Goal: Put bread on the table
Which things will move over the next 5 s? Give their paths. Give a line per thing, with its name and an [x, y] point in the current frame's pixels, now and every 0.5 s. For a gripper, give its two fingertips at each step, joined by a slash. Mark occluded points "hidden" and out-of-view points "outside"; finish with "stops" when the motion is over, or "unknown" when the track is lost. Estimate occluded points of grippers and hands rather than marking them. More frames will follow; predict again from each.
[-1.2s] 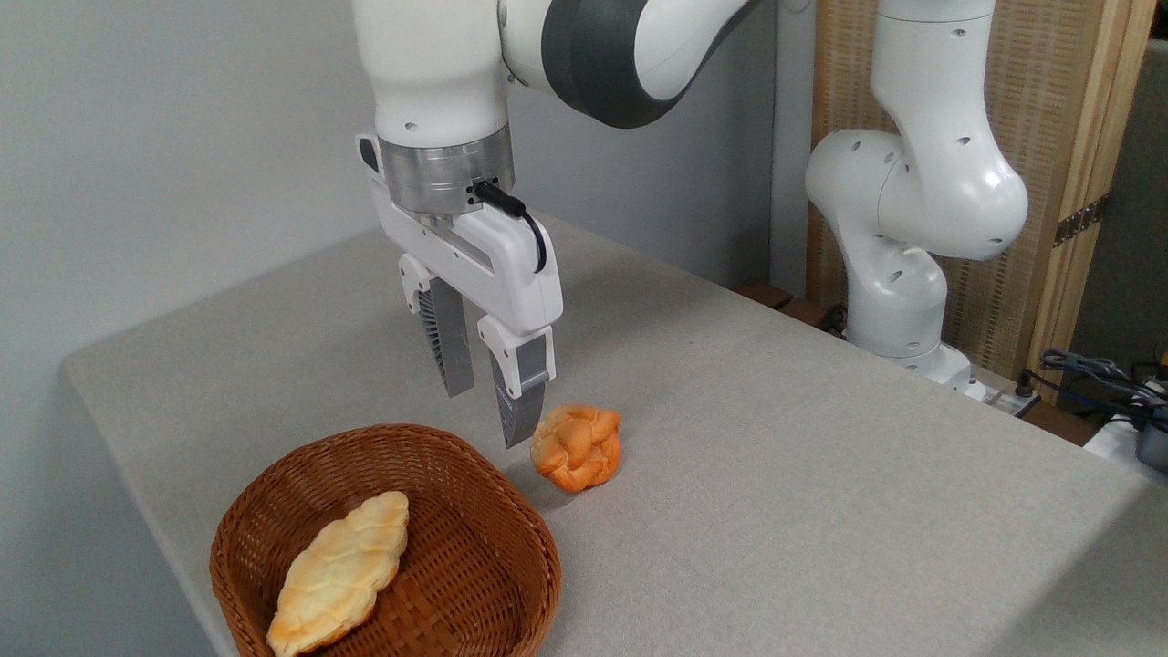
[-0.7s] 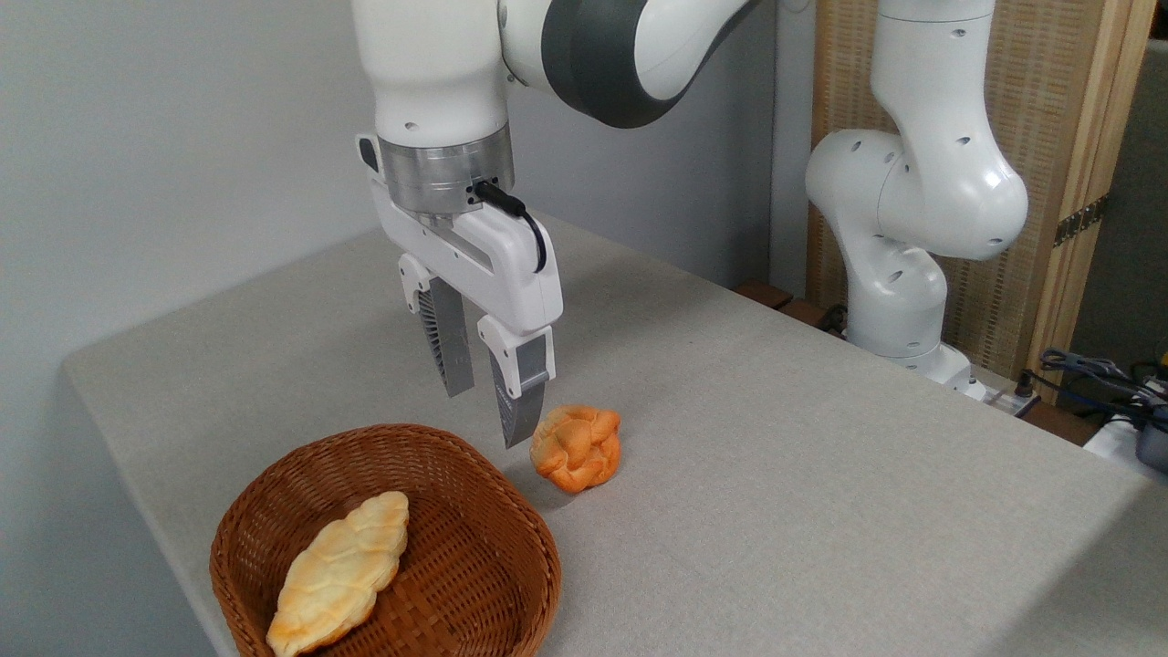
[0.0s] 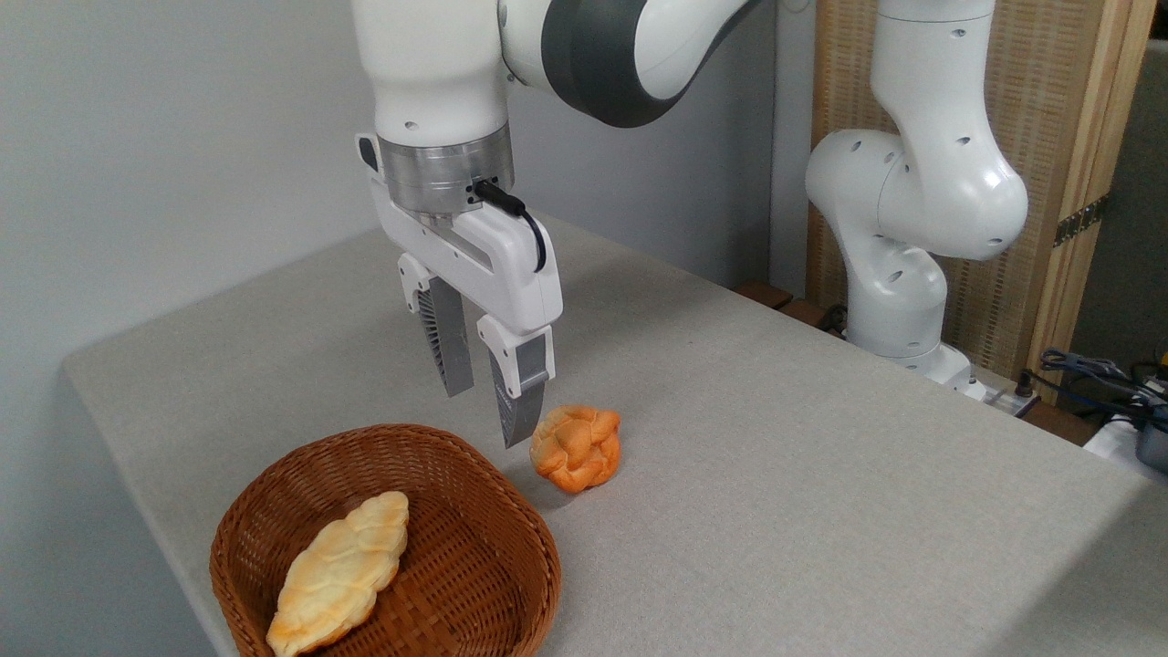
pale oblong braided bread: [339, 573] [339, 573] [339, 573] [339, 573] [339, 573] [339, 573] [339, 573] [338, 573] [337, 574] [346, 555] [372, 505]
robot gripper: [458, 394]/[515, 445] [458, 394]/[515, 445] [453, 396]/[510, 447] [445, 400]/[502, 451] [389, 448]/[450, 501] [320, 504]/[406, 550] [295, 544]/[387, 585] [296, 548]/[384, 591] [304, 554]/[385, 594] [320, 533]/[389, 569] [350, 480]/[414, 514]

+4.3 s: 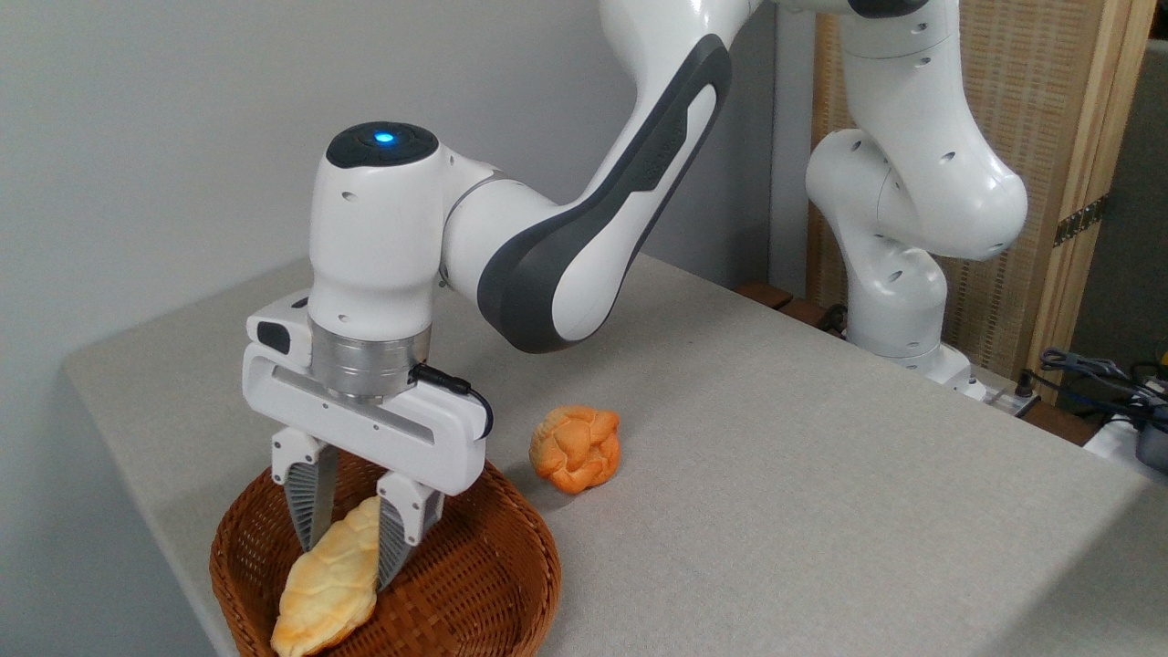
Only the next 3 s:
pale oblong braided bread: [336, 575] [362, 525] [388, 475] [414, 425] [451, 413] [488, 401] [526, 389]
robot gripper: [308, 555]/[380, 591] [338, 501]/[404, 536] [368, 448]/[428, 481] [398, 394]/[453, 425] [436, 386]/[486, 415] [475, 377]/[519, 406] [513, 369]/[553, 396]

